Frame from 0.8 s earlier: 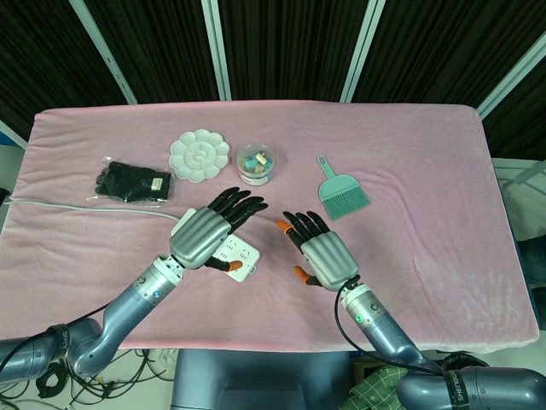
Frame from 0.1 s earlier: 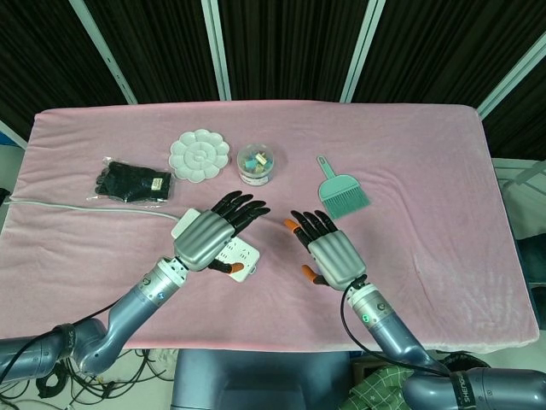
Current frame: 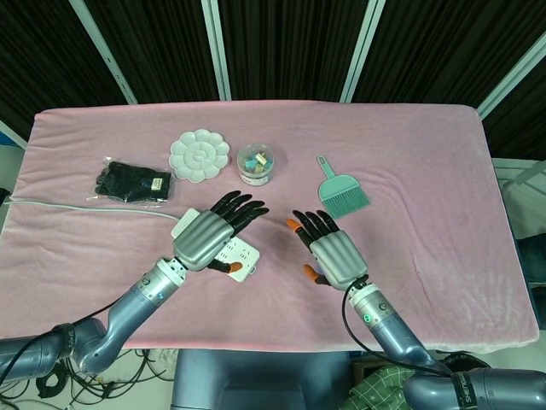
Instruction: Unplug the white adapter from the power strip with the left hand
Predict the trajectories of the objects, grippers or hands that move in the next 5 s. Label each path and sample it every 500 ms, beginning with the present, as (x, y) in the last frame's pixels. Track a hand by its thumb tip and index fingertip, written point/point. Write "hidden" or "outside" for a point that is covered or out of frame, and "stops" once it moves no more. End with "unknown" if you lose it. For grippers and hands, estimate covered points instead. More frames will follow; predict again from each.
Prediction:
left robot hand: (241, 266)/(269, 210) (231, 258)/(258, 202) (162, 262)/(188, 209) (139, 274)/(166, 224) (158, 277)/(185, 231) (174, 276)/(201, 231) (188, 273)/(216, 231) (199, 270)/(225, 232) (202, 266)/(225, 235) (204, 263)/(222, 237) (206, 261)/(221, 240)
right robot hand: (305, 266)/(288, 220) (310, 265)/(293, 220) (327, 274)/(306, 238) (293, 296)/(270, 263) (266, 292)/(243, 264) (248, 287)/(225, 260) (242, 287)/(220, 262) stops

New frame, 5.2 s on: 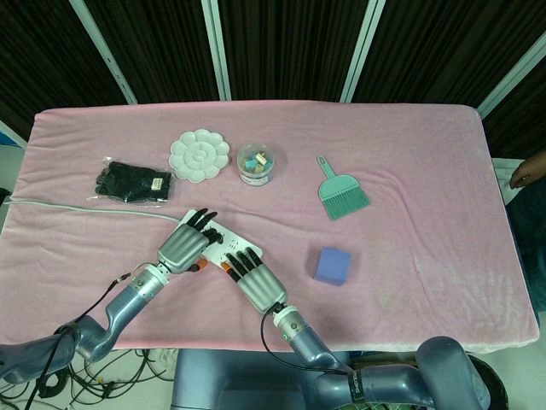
white adapter: (206, 248) (206, 249) (207, 249) (208, 248) (208, 245) (213, 238) (220, 232) (220, 224) (188, 228) (138, 249) (143, 265)
white power strip: (218, 245) (218, 246) (219, 246) (219, 245) (221, 244) (224, 241) stops
left robot hand: (206, 261)/(221, 242) (207, 262)/(220, 243) (208, 262)/(221, 243) (209, 262)/(222, 242) (208, 258)/(220, 238) (211, 252)/(223, 230) (216, 246)/(228, 223) (218, 240)/(228, 215) (184, 243)/(196, 218) (133, 262)/(146, 239) (122, 277)/(139, 241)
right robot hand: (244, 287)/(222, 262) (246, 287)/(224, 262) (247, 286)/(225, 261) (247, 286)/(227, 261) (248, 286)/(227, 261) (250, 285)/(229, 259) (252, 284)/(231, 259) (253, 284)/(231, 259) (257, 279)/(233, 245) (322, 235)/(307, 201) (406, 228)/(405, 181)

